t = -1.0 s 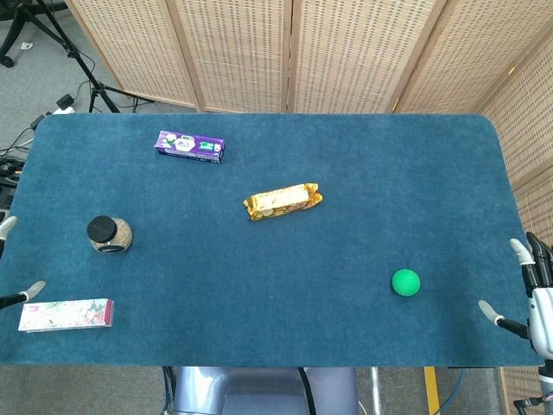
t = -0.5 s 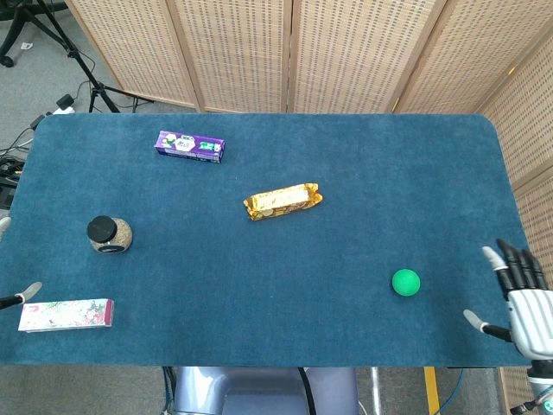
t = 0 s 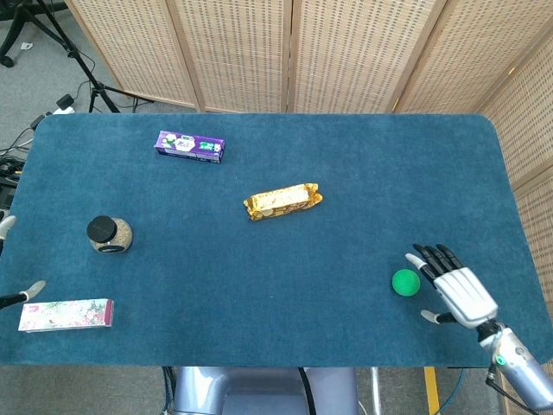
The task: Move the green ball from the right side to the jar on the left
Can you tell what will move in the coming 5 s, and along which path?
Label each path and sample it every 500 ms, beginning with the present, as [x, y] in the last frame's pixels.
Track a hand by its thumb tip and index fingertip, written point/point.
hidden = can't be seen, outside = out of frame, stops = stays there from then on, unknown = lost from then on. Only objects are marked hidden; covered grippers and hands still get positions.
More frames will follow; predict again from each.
green ball: [406, 282] [406, 282] [380, 283] [308, 269] [256, 260] [247, 230] [246, 235] [248, 237] [248, 237] [248, 238] [246, 241]
left robot hand: [44, 282]/[15, 217] [41, 280]/[10, 214] [43, 282]/[13, 216] [44, 285]/[15, 217] [46, 285]/[19, 217] [47, 282]/[24, 214] [114, 271]/[115, 204] [182, 269]/[201, 207] [230, 271]/[253, 216] [241, 265]/[260, 216] [247, 259]/[258, 223]
right robot hand: [423, 312]/[407, 255] [405, 302]/[386, 254] [376, 300]/[367, 266] [306, 285]/[293, 254] [257, 279]/[237, 243] [257, 273]/[228, 220] [388, 264]/[388, 202] [478, 288]/[506, 225] [488, 289]/[521, 227] [491, 285]/[526, 224] [495, 284]/[533, 222]

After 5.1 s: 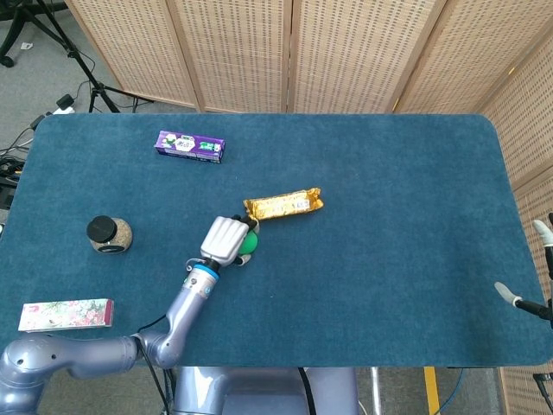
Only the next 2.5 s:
green ball: [245, 242] [164, 208] [66, 211] [27, 232] [56, 236] [69, 238]
left robot hand: [248, 258]/[257, 224] [173, 222]/[174, 192] [80, 223]/[73, 195] [43, 242]/[35, 217] [68, 246]/[64, 222] [81, 248]/[78, 224]
right robot hand: [496, 284]/[534, 221] [491, 286]/[527, 224] [486, 288]/[520, 226] stops

